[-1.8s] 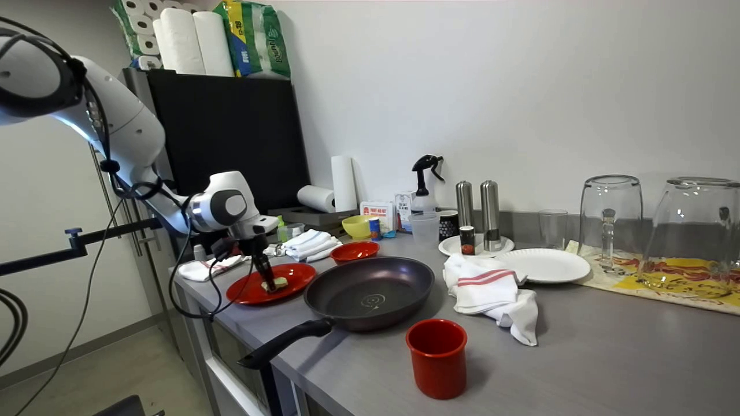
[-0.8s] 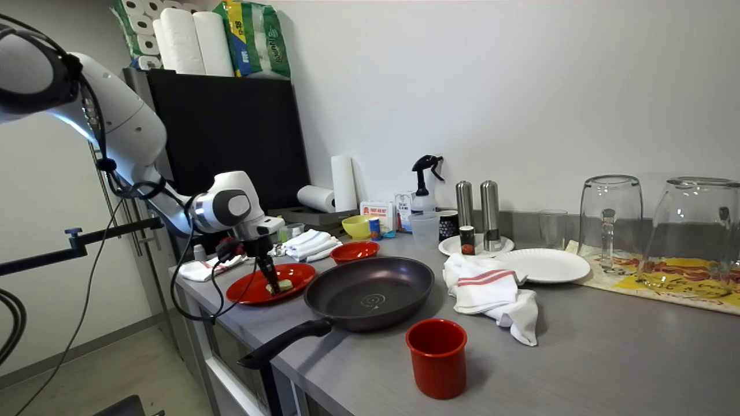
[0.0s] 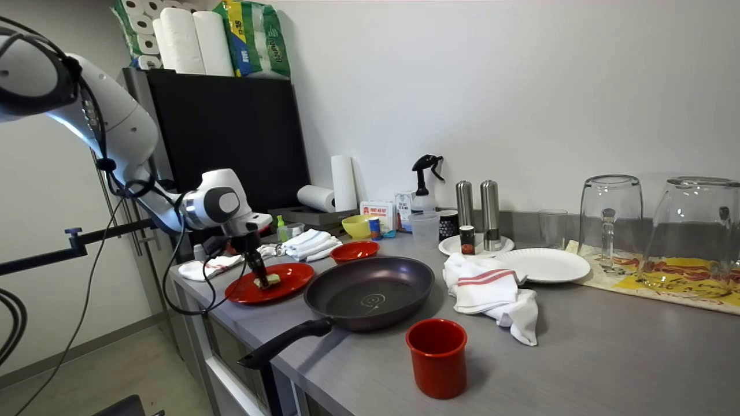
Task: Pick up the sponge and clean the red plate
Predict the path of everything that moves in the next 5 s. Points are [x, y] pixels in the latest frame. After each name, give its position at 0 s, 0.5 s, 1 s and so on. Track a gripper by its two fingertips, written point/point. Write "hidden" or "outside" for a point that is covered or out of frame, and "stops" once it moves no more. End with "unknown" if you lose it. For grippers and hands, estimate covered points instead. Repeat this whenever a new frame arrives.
yellow-green sponge: [267, 281] [263, 279] [258, 283] [251, 283] [252, 286] [255, 289] [258, 290] [268, 290] [271, 289] [268, 289] [265, 289]
gripper: [267, 286]/[263, 282] [263, 283]/[259, 279] [258, 289]/[254, 285] [251, 289]/[247, 284] [252, 292]/[248, 287] [254, 295]/[250, 289] [257, 296]/[253, 290] [269, 295]/[265, 290] [272, 294]/[267, 290] [269, 296]/[264, 292] [263, 295]/[259, 291]

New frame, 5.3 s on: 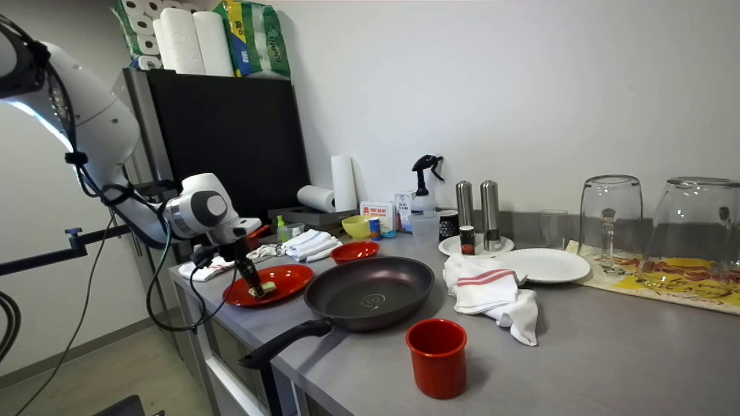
yellow-green sponge: [262, 289] [269, 289] [266, 287] [261, 285] [259, 286] [258, 287] [257, 289] [257, 292] [262, 293] [276, 293] [281, 289]
gripper: [263, 295]/[258, 291] [269, 294]/[265, 290] [268, 292]/[263, 288] [261, 290]/[256, 286] [261, 290]/[256, 287] [258, 291]/[254, 288] [257, 294]/[252, 290] [255, 297]/[251, 293] [262, 298]/[258, 293] [276, 298]/[273, 294] [282, 294]/[278, 290]

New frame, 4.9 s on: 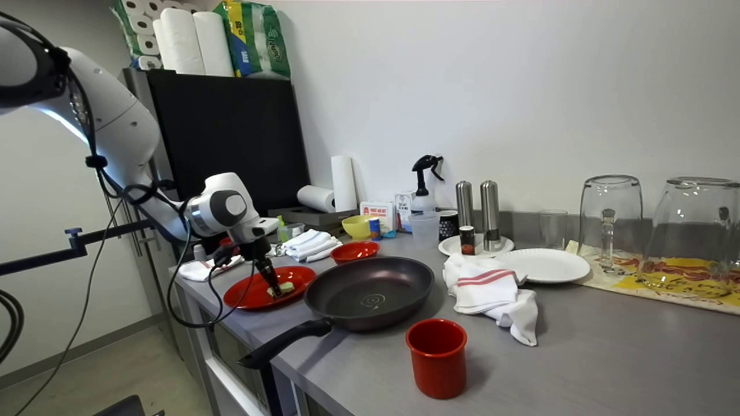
yellow-green sponge: [280, 290] [288, 282] [285, 278] [279, 275] [273, 275] [264, 274] [264, 277] [256, 281] [258, 284] [260, 288] [271, 286]
gripper: [280, 295]/[277, 291] [289, 287]/[285, 283] [288, 282]/[283, 278] [280, 280]/[276, 277] [274, 280]/[269, 276] [265, 279]/[260, 275] [264, 282]/[259, 278] [256, 286]/[252, 281] [254, 291]/[250, 286] [258, 295]/[255, 290] [270, 292]/[267, 287]

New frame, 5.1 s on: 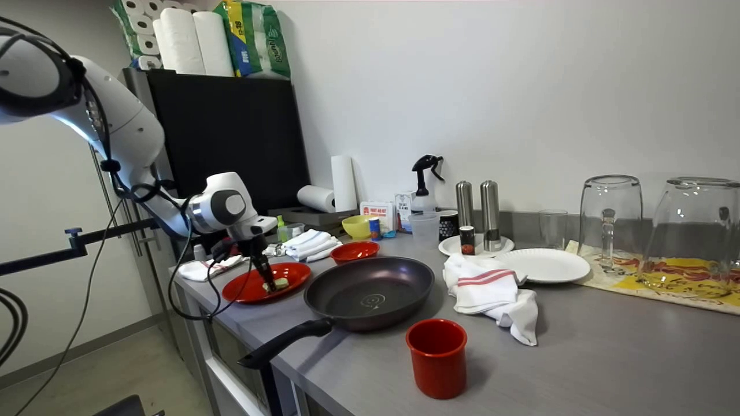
yellow-green sponge: [275, 285] [281, 279] [277, 277] [271, 277] [265, 278] [255, 280] [243, 285] [241, 289] [256, 287] [271, 284] [264, 285]
gripper: [275, 291]/[272, 286] [282, 283]/[278, 280] [278, 283]/[274, 279] [272, 282]/[268, 279] [267, 283]/[263, 279] [255, 284]/[251, 280] [242, 289]/[238, 285] [242, 293]/[237, 289] [263, 291]/[258, 288] [273, 289]/[269, 287] [251, 290]/[247, 285]

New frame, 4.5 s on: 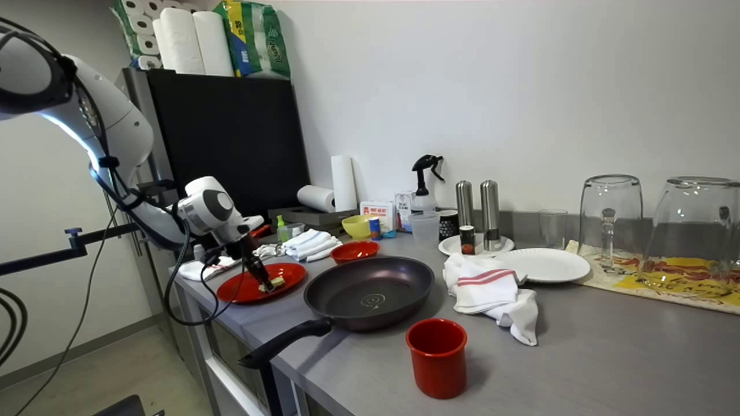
yellow-green sponge: [272, 284] [264, 285] [256, 285] [250, 285] [265, 284] [264, 283] [254, 284] [254, 284] [269, 283] [283, 280] [283, 278]
large red plate: [261, 283] [263, 283] [265, 283] [268, 283] [280, 281] [279, 281] [270, 282] stops
gripper: [272, 289]/[268, 287] [250, 290]/[246, 285] [240, 289]/[237, 283] [250, 291]/[246, 286] [267, 288]/[261, 286] [265, 288]/[260, 286] [254, 289]/[249, 286] [255, 289]/[250, 285] [270, 287]/[265, 284] [286, 284]/[281, 281] [285, 283]/[280, 280]

